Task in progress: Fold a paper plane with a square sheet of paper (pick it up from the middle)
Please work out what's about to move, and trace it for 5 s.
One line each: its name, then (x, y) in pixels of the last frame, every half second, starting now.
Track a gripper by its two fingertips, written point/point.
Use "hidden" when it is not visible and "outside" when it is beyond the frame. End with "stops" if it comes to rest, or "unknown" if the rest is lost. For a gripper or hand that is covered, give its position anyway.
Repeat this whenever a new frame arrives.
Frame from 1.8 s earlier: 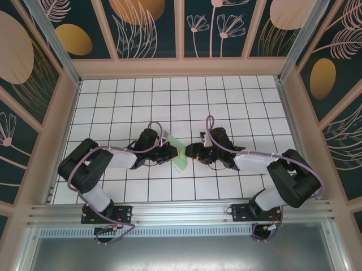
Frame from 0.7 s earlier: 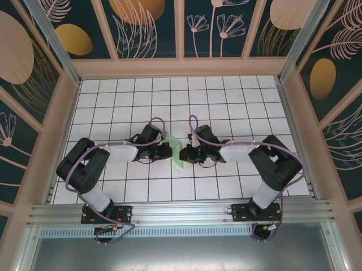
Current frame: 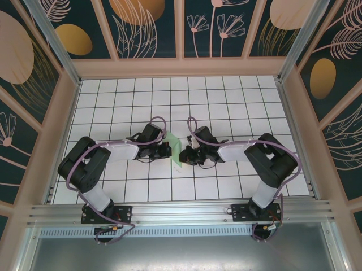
green folded paper: (173, 147) (172, 146) (171, 146) (172, 145) (172, 144) (173, 144) (173, 143) (173, 142) stops
robot's left gripper: (170, 154)/(171, 153) (169, 152)/(170, 152) (168, 152)/(169, 152) (169, 151)/(170, 151) (169, 150)/(170, 150) (169, 149)/(170, 149) (168, 148)/(170, 148) (169, 146)/(170, 146) (169, 146)/(171, 146) (167, 144)/(172, 144) (171, 134)/(173, 134)
robot's right gripper: (179, 161)/(181, 161) (178, 160)/(181, 161) (178, 159)/(179, 160) (175, 156)/(176, 157) (178, 157)/(179, 157) (178, 158)/(179, 159) (178, 159)/(179, 159) (177, 158)/(178, 158) (174, 151)/(175, 151) (176, 155)/(177, 155) (176, 155)/(176, 155)

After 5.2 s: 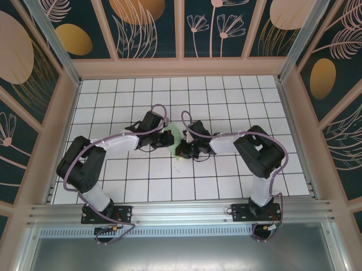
robot's right gripper: (176, 155)/(176, 155) (176, 155)/(176, 155) (179, 148)/(179, 148) (180, 142)/(180, 142) (180, 144)/(181, 144) (181, 139)/(181, 139) (182, 138)/(182, 138) (185, 133)/(186, 133) (184, 131)/(185, 131) (182, 136)/(183, 136) (182, 134)/(183, 135)

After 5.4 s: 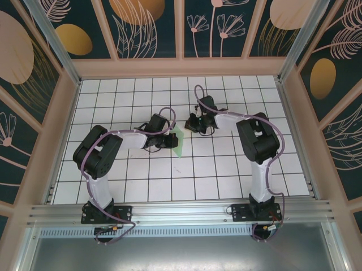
robot's left gripper: (176, 144)/(177, 144) (176, 144)/(177, 144) (174, 143)/(176, 143) (172, 143)/(172, 143) (172, 143)/(173, 143) (172, 143)/(172, 143) (172, 143)/(172, 142) (172, 142)/(172, 142) (172, 142)/(172, 142) (172, 142)/(172, 142) (170, 138)/(174, 138)
robot's right gripper: (186, 128)/(186, 128) (181, 139)/(181, 139) (181, 142)/(181, 142) (180, 142)/(180, 142) (179, 150)/(180, 150) (178, 150)/(179, 150) (177, 151)/(177, 151) (176, 152)/(176, 152) (177, 155)/(178, 156) (177, 157)/(177, 157) (180, 146)/(182, 147)

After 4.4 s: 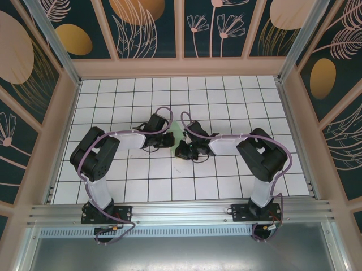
green folded paper: (175, 138) (174, 138) (173, 138) (173, 138) (173, 138) (173, 138) (173, 138) (173, 138) (174, 138) (175, 142) (175, 146)
robot's left gripper: (172, 142)/(172, 142) (170, 142)/(173, 142) (173, 133)/(176, 133) (175, 141)/(176, 141) (170, 146)/(171, 146) (170, 146)/(171, 146) (170, 146)/(171, 145) (170, 145)/(171, 145) (170, 145)/(171, 145) (170, 142)/(174, 140) (174, 150)/(174, 149)
robot's right gripper: (176, 156)/(177, 156) (178, 153)/(179, 153) (186, 137)/(190, 139) (183, 137)/(187, 139) (180, 138)/(184, 140) (176, 137)/(179, 138) (177, 136)/(182, 138) (177, 138)/(180, 139) (176, 145)/(177, 145) (178, 149)/(179, 149) (178, 154)/(180, 154)

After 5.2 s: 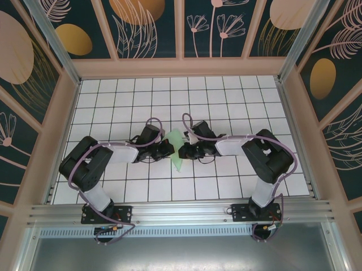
robot's left gripper: (174, 152)/(174, 151) (173, 152)/(174, 152) (173, 152)/(174, 152) (173, 152)/(173, 151) (173, 152)/(174, 151) (171, 142)/(176, 139) (172, 145)/(176, 139) (172, 146)/(176, 139) (172, 144)/(176, 138) (173, 142)/(175, 139) (172, 148)/(174, 145)

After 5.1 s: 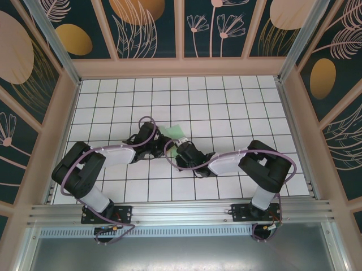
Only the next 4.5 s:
green folded paper: (173, 143) (175, 142) (179, 142) (178, 143) (179, 144) (181, 143) (181, 143) (180, 143) (178, 142) (177, 142)
robot's left gripper: (172, 147)/(174, 145) (175, 142)/(175, 141) (176, 139)/(177, 139) (179, 141)/(179, 141) (179, 143)/(179, 143) (179, 142)/(179, 141) (178, 142)/(179, 140) (174, 142)/(178, 136) (174, 143)/(178, 137) (173, 144)/(177, 137)
robot's right gripper: (179, 157)/(180, 157) (180, 156)/(180, 156) (183, 151)/(188, 149) (180, 153)/(186, 151) (179, 152)/(184, 151) (178, 154)/(181, 154) stops

